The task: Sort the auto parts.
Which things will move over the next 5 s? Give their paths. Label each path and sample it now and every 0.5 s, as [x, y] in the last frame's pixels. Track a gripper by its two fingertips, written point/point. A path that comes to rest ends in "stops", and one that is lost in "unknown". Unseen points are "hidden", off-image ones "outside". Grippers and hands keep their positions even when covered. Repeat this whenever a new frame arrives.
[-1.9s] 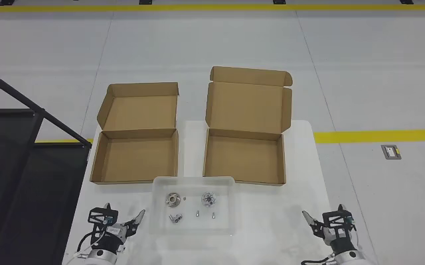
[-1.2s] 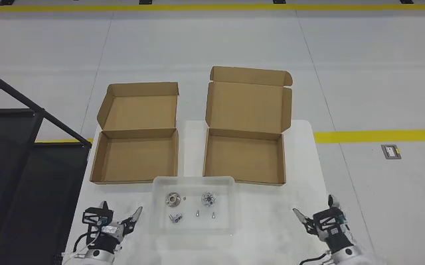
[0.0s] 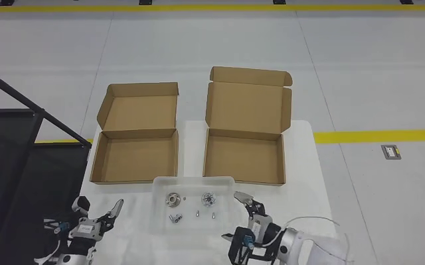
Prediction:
silver perforated disc: [209, 199] [209, 199] hidden hidden [207, 196] [203, 186] [202, 170] [214, 138] [218, 135] [223, 145] [228, 144]
robot's right gripper: [222, 239]/[237, 190] [194, 230]/[207, 186] [191, 224]/[205, 184] [197, 223]/[213, 186] [198, 219]/[214, 185] [197, 205]/[204, 191] [201, 175]/[209, 158] [213, 140]/[222, 128] [213, 139]/[222, 128] [217, 150]/[226, 141] [222, 146]/[232, 138]

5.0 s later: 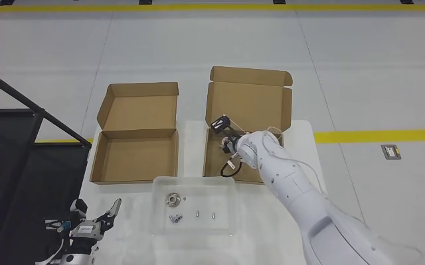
robot's right gripper: [222, 146]/[232, 138] [221, 150]/[234, 141] [216, 155]/[242, 138] [205, 153]/[229, 131] [194, 165]/[216, 137] [197, 204]/[210, 165] [193, 209]/[207, 170] [186, 221]/[209, 187] [186, 219]/[210, 187] [182, 218]/[213, 198] [191, 213]/[207, 206]

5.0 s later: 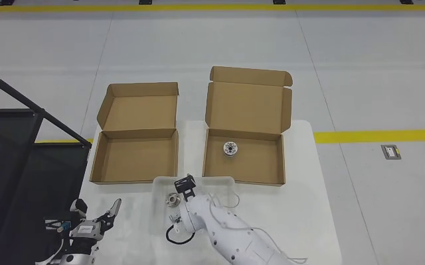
robot's right gripper: [191, 213]/[207, 206] [191, 213]/[202, 209] [192, 214]/[202, 210] [196, 209]/[196, 209] [196, 189]/[197, 189] [203, 178]/[204, 178] [232, 153]/[233, 153] [246, 153]/[247, 154] [250, 158]/[250, 158] [249, 157]/[254, 159] [250, 154]/[256, 157]

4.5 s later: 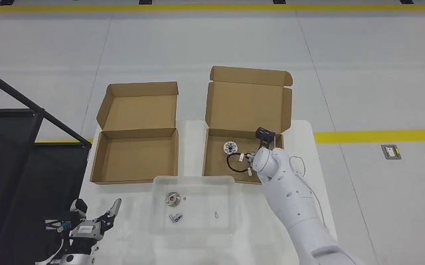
robot's right gripper: [249, 157]/[254, 159] [249, 154]/[256, 157] [234, 164]/[243, 166] [204, 204]/[220, 198] [205, 214]/[217, 208] [206, 217]/[216, 211] [210, 215]/[219, 211] [212, 215]/[216, 213] [206, 206]/[206, 206] [216, 161]/[216, 161] [242, 151]/[243, 151]

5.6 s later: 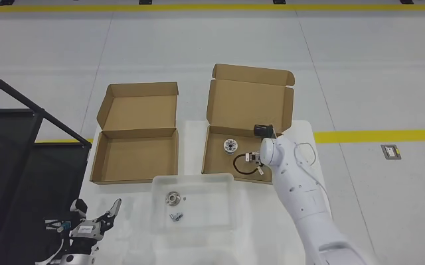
robot's right gripper: [258, 159]/[258, 159] [258, 160]/[258, 160] [256, 161]/[261, 161] [255, 160]/[261, 161] [255, 159]/[260, 160] [244, 155]/[250, 155] [228, 167]/[234, 166] [225, 166]/[231, 166] [223, 173]/[231, 171] [217, 174]/[237, 166] [208, 188]/[234, 170]

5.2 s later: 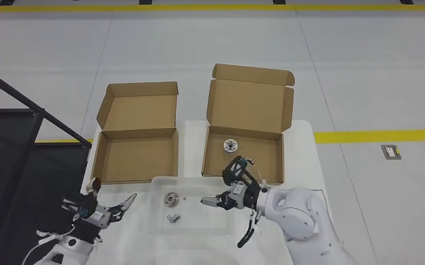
robot's left gripper: [94, 178]/[138, 197] [137, 169]/[155, 213] [150, 170]/[160, 215] [168, 169]/[167, 211] [170, 159]/[163, 199] [176, 170]/[166, 210] [177, 180]/[166, 219] [174, 192]/[170, 209] [175, 188]/[170, 212] [173, 188]/[170, 209] [174, 192]/[171, 209]
robot's right gripper: [201, 203]/[224, 174] [208, 227]/[225, 184] [212, 235]/[227, 189] [212, 235]/[227, 189] [229, 225]/[248, 181] [244, 227]/[266, 182] stops

